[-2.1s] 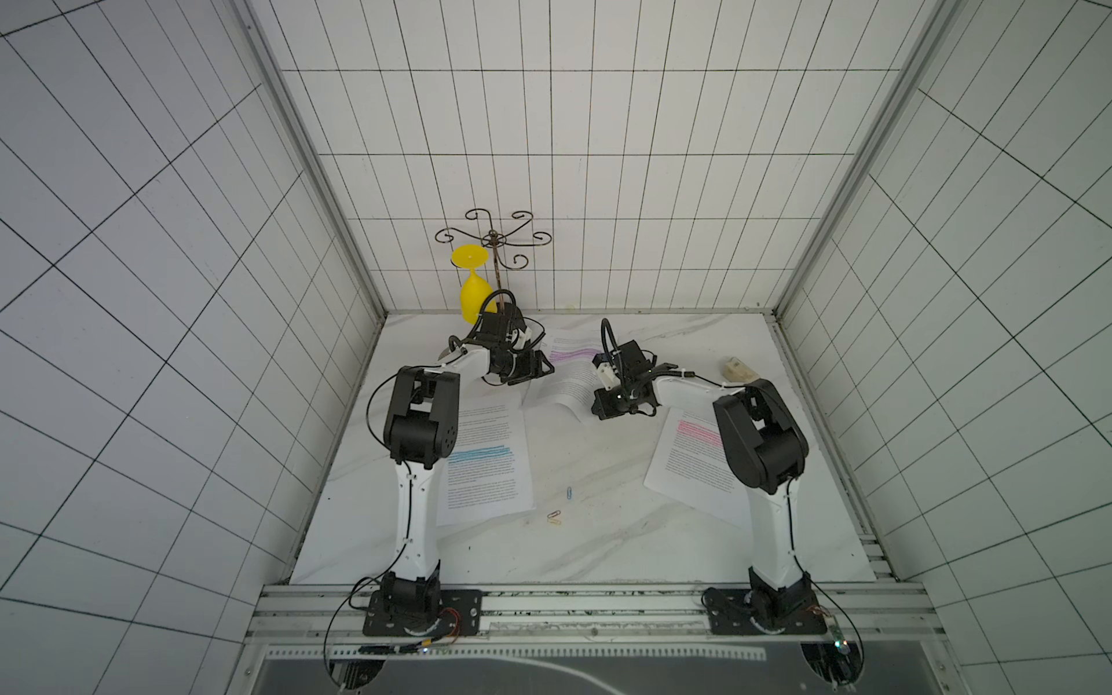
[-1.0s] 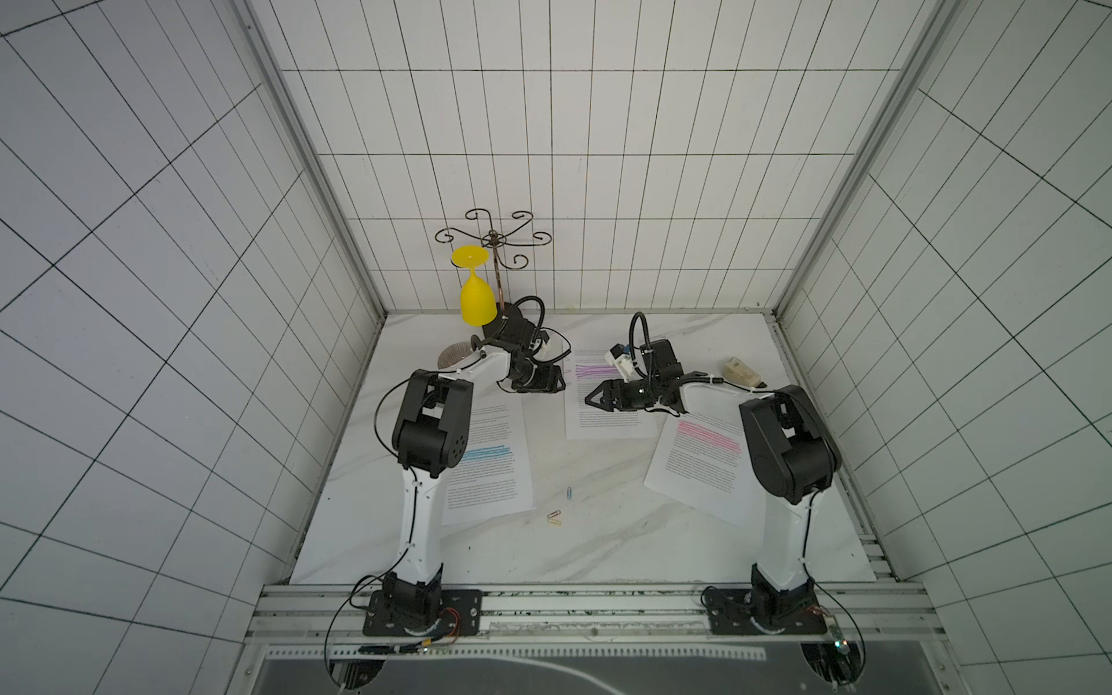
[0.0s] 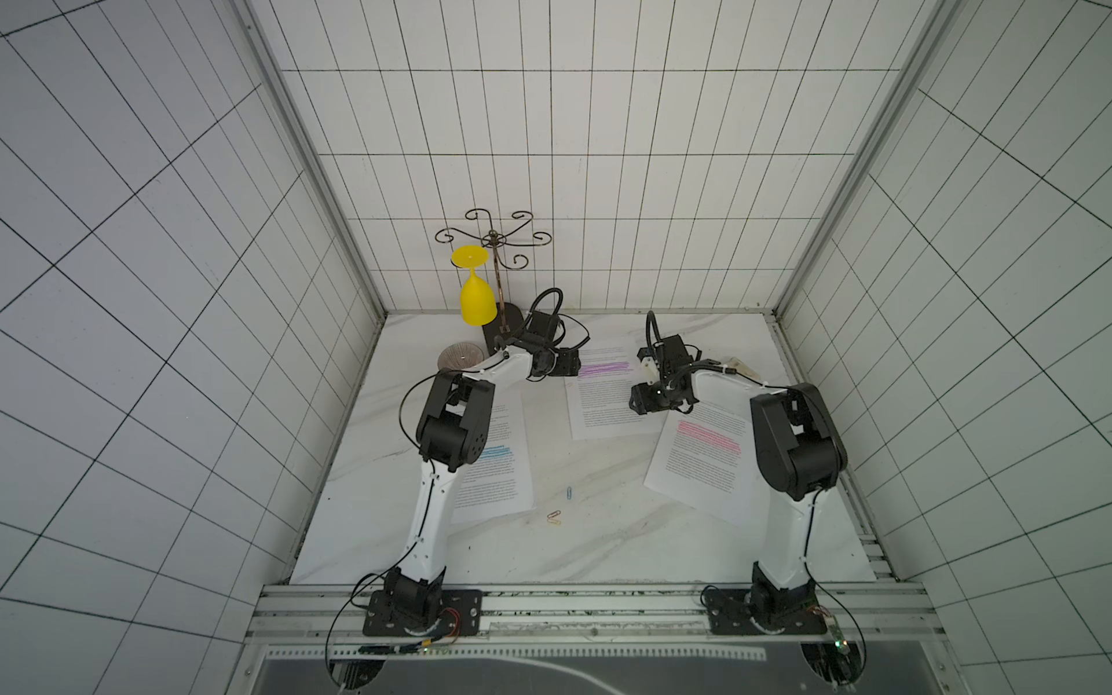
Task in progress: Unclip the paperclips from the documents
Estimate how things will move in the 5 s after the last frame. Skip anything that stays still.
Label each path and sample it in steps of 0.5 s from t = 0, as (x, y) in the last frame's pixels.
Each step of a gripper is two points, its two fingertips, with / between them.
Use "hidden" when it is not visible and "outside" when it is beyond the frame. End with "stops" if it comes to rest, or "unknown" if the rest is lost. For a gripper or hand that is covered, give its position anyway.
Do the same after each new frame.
document with purple highlighting: (610, 393) (604, 387) (605, 388) (605, 389) (599, 378) (592, 364) (598, 373) (605, 377) stops
robot's left gripper: (555, 367)/(581, 366) (568, 359)/(593, 355) (583, 378)/(602, 372) (582, 383)/(583, 383) (584, 354)/(585, 354) (580, 369)/(580, 370) (580, 390)/(580, 390) (585, 386)/(585, 386) (579, 386)/(586, 397) (559, 366)/(565, 374) (555, 350)/(562, 358)
robot's right gripper: (630, 406)/(649, 403) (625, 406)/(639, 402) (622, 405)/(636, 401) (619, 408)/(633, 404) (630, 375)/(647, 371) (632, 372)/(643, 354) (636, 377)/(639, 356) (637, 370)/(637, 361) (636, 366)/(636, 366) (637, 370)/(637, 369) (636, 376)/(636, 375)

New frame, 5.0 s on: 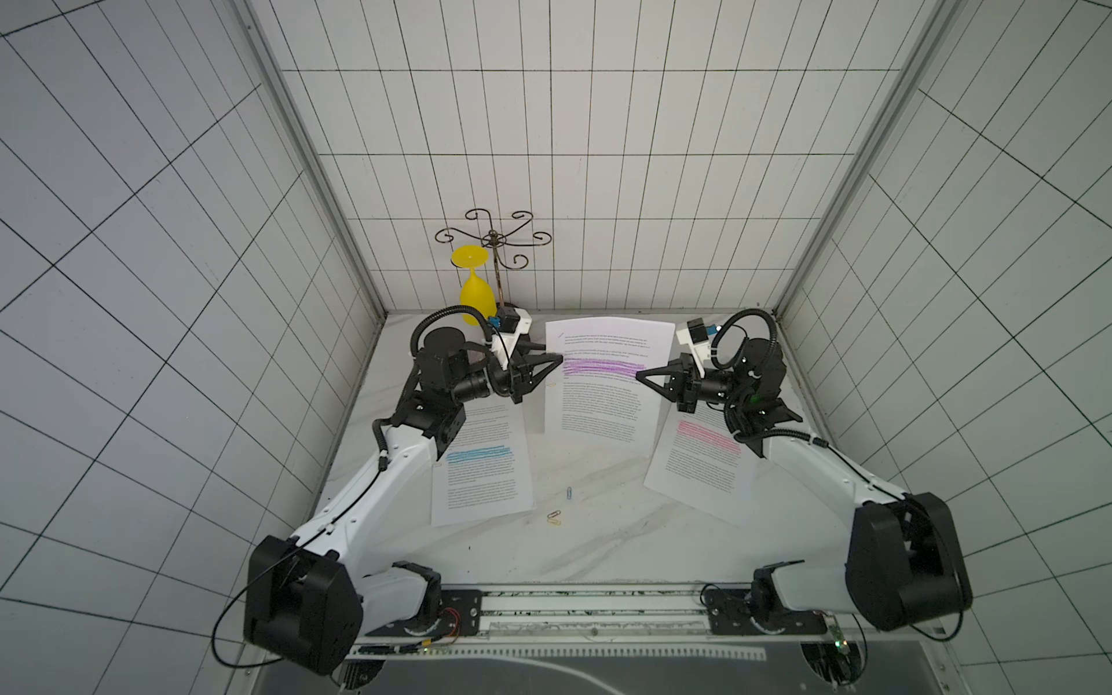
document with purple highlighting: (605, 381) (605, 386) (605, 391) (638, 374) (634, 387) (648, 389) (644, 396) (635, 395) (623, 386) stops
orange paperclip: (551, 356) (553, 356) (553, 361) (523, 351) (547, 436) (558, 502) stops
robot's left gripper: (555, 350)/(562, 358) (557, 353)/(557, 353) (551, 360)/(552, 361) (519, 350)/(519, 350) (547, 437)/(548, 438) (560, 496)/(561, 496) (549, 496)/(565, 499) (552, 400)/(570, 405) (577, 357)/(588, 368) stops
robot's right gripper: (636, 376)/(636, 375) (636, 379)/(636, 378) (638, 379)/(638, 378) (654, 369)/(654, 368) (656, 375)/(657, 375) (658, 376)/(659, 376) (656, 381)/(657, 381) (644, 387)/(645, 387) stops

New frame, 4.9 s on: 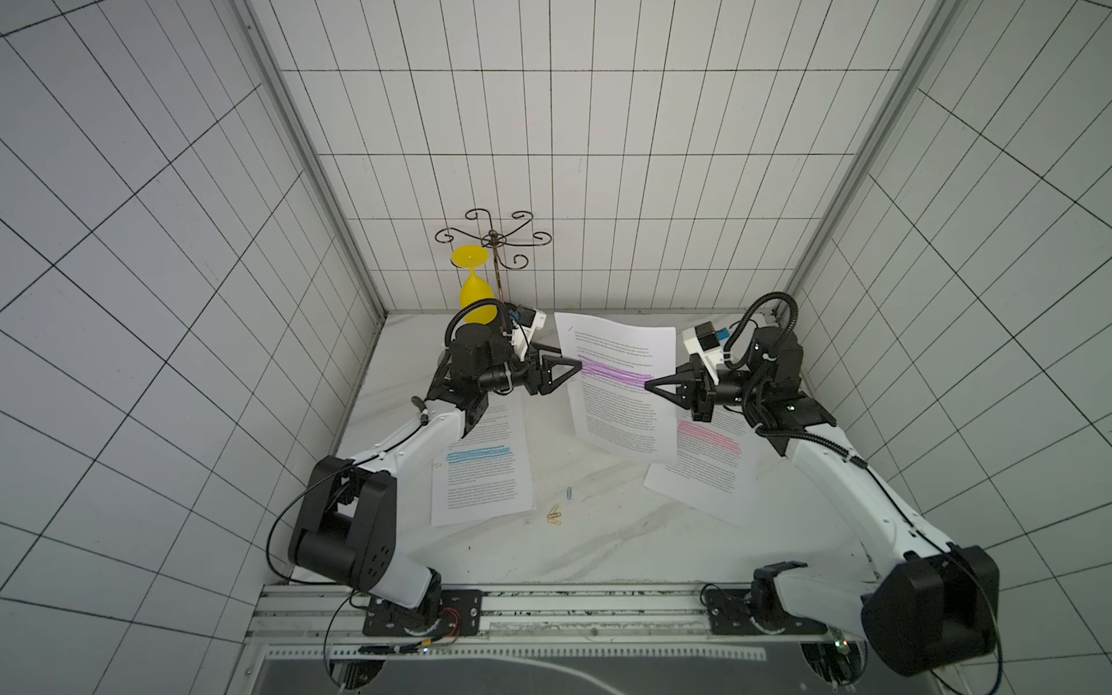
document with purple highlighting: (620, 386) (620, 382) (620, 382) (620, 381) (619, 382) (619, 383) (619, 384) (621, 384) (631, 374) (640, 367) (641, 368)
pink paperclip: hidden hidden hidden hidden hidden (571, 362) (569, 364) (566, 373) (563, 398) (566, 455) hidden
robot's left gripper: (569, 354)/(581, 365) (578, 364)/(580, 366) (574, 361)/(577, 363) (570, 357)/(573, 360) (576, 356)/(580, 361) (573, 358)/(574, 359) (572, 364)/(572, 365) (566, 371)/(566, 371) (547, 379)/(547, 379) (578, 465)/(578, 465) (562, 500)/(562, 500)
robot's right gripper: (644, 386)/(644, 385) (643, 382)/(643, 381) (643, 382)/(643, 381) (644, 382)/(643, 381) (644, 382)/(643, 381) (644, 382)/(643, 380) (645, 377)/(645, 376) (649, 372)/(649, 371) (662, 362)/(662, 361) stops

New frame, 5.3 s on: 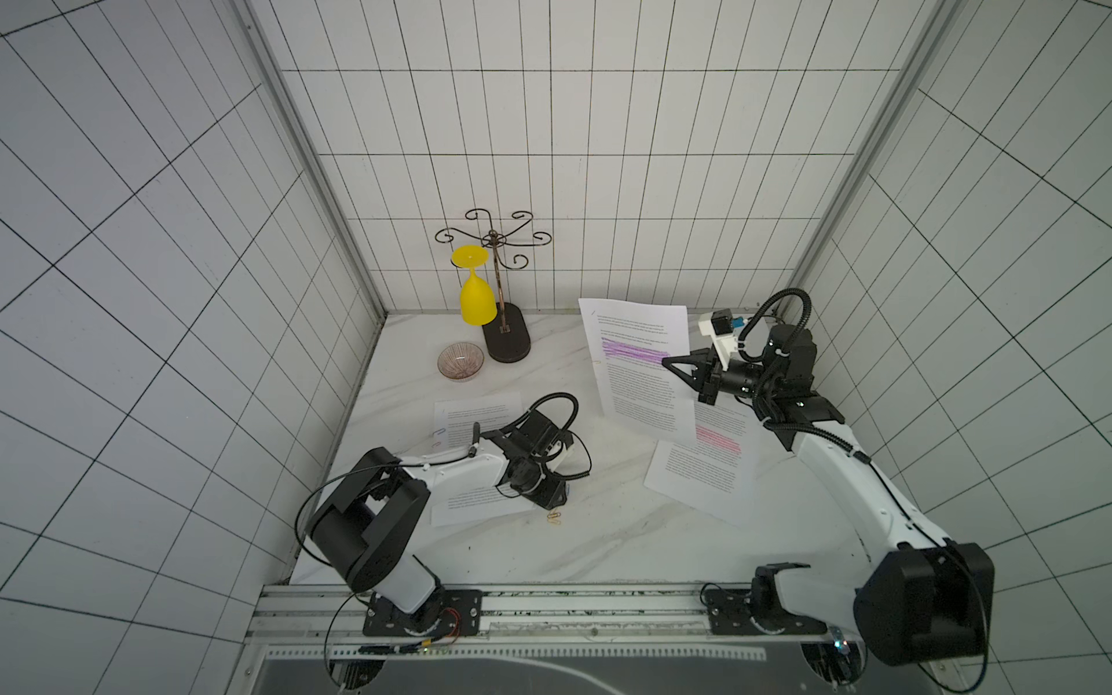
document with purple highlighting: (639, 368) (633, 375) (627, 382) (623, 385) (622, 384) (620, 382) (619, 377) (624, 371) (648, 360) stops
yellow paperclip: hidden hidden hidden hidden hidden hidden hidden (564, 379) (546, 399) (566, 480) (566, 516)
robot's left gripper: (553, 497)/(564, 503) (563, 473)/(575, 481) (547, 382)/(565, 392) (573, 366)/(583, 382) (579, 375)/(582, 379) (578, 377)/(579, 379) (577, 379)/(577, 379) (568, 379)/(568, 380) (540, 385)/(540, 385) (568, 493)/(568, 493) (564, 511)/(572, 516)
robot's right gripper: (663, 361)/(663, 360) (663, 362)/(663, 361) (655, 373)/(655, 372) (647, 380)/(647, 379) (647, 378)/(647, 377) (647, 374)/(647, 372) (649, 370)/(649, 369) (654, 370)/(654, 369) (670, 366)/(670, 365) stops

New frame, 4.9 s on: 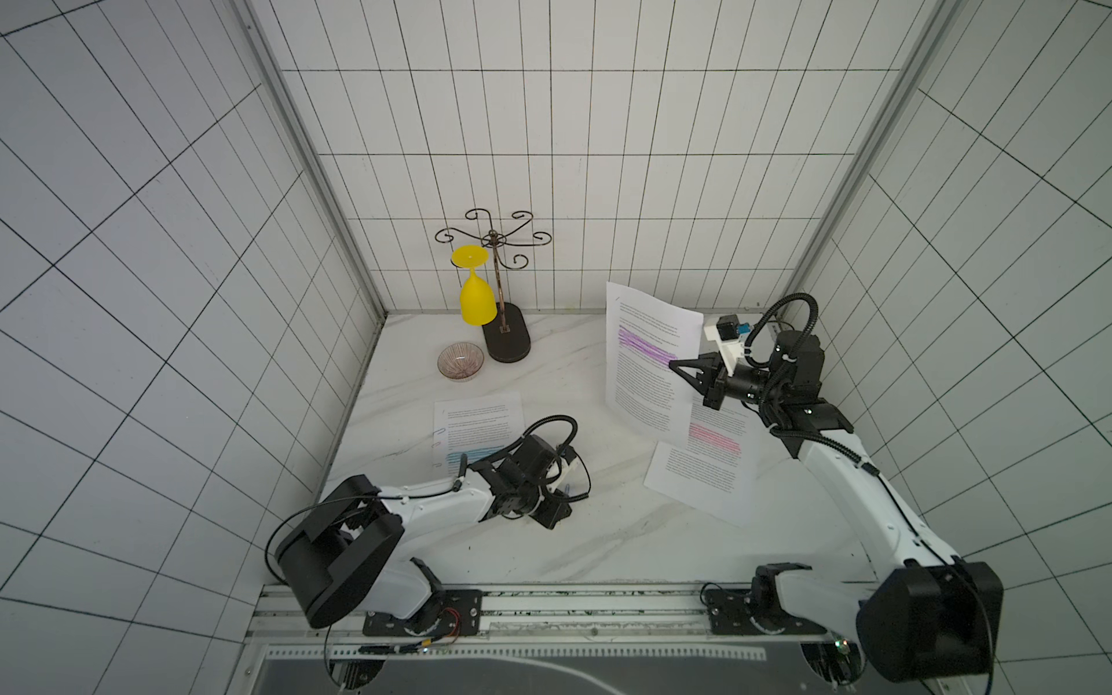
document with purple highlighting: (652, 361) (631, 365) (610, 368) (627, 370) (601, 403) (584, 409) (580, 410) (588, 414) (597, 414) stops
document with blue highlighting: (481, 459) (481, 459) (481, 459) (481, 459) (481, 459) (481, 459) (485, 459) (499, 455) (514, 452) (514, 446) (504, 439)
robot's left gripper: (566, 511)/(569, 514) (565, 501)/(578, 509) (538, 426)/(550, 429) (458, 407)/(492, 395) (420, 429)/(456, 411) (416, 440)/(452, 423) (439, 430)/(467, 409) (463, 423)/(486, 403) (476, 426)/(489, 414) (480, 416)/(481, 416) (471, 397)/(471, 396)
robot's right gripper: (669, 364)/(670, 363) (667, 369)/(668, 368) (618, 359)/(619, 358) (646, 352)/(647, 352) (650, 367)/(664, 371) (624, 368)/(643, 367) (545, 460)/(562, 451) (528, 461)/(543, 453) (527, 455)/(542, 448) (529, 452)/(543, 446) (533, 444)/(544, 440)

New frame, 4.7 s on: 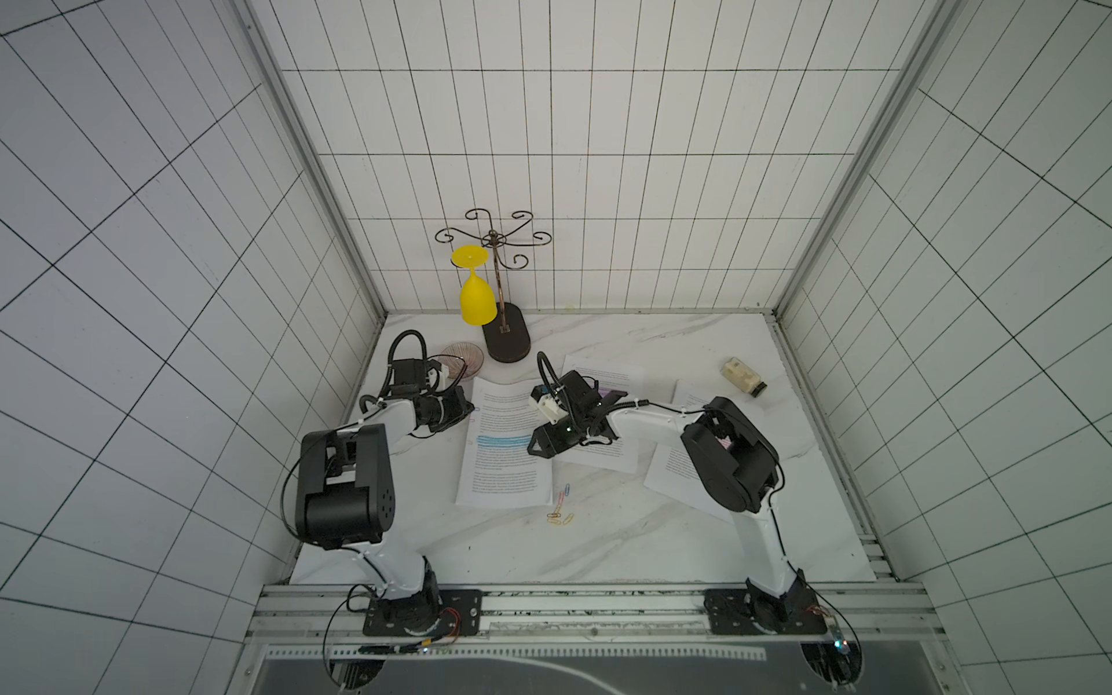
document with blue highlighting: (509, 443) (500, 436) (502, 428) (504, 415) (505, 401) (510, 400) (515, 401) (519, 401) stops
robot's left gripper: (474, 409)/(474, 408) (467, 400)/(468, 400) (473, 386)/(474, 386) (479, 367)/(480, 367) (491, 361)/(491, 361) (498, 362)/(498, 362) (506, 363)/(506, 363) (510, 363)/(510, 363) (513, 365)/(514, 365) stops
robot's right gripper: (529, 451)/(544, 445) (529, 439)/(541, 434) (540, 399)/(553, 394) (549, 395)/(557, 385) (564, 394)/(565, 383) (559, 390)/(559, 378) (554, 393)/(553, 380) (553, 391)/(552, 378) stops

